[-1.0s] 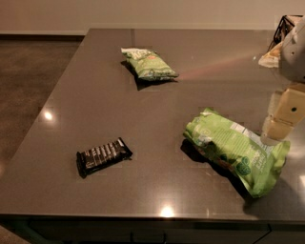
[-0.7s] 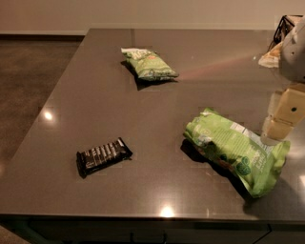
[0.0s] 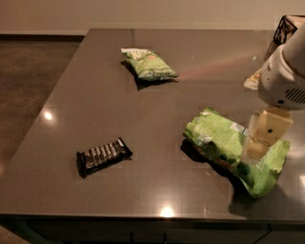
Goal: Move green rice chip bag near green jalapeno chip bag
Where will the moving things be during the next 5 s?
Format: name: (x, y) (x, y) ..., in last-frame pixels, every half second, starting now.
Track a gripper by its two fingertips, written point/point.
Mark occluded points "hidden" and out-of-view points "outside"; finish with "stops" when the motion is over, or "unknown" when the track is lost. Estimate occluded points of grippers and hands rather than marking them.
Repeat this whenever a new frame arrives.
large green rice chip bag: (237, 151) (237, 151) (237, 151) (237, 150) (236, 148) (233, 139) (228, 116) (222, 93) (213, 77) (208, 76) (206, 77)
robot gripper with tan fingers: (249, 161)/(246, 85) (237, 174)/(239, 101) (233, 180)/(238, 109) (230, 179)/(237, 117) (225, 169)/(230, 129) (220, 154)/(224, 131) (215, 130)/(219, 113) (209, 106)/(213, 94) (201, 89)/(204, 80) (195, 87)/(199, 78) (193, 87)/(196, 78)

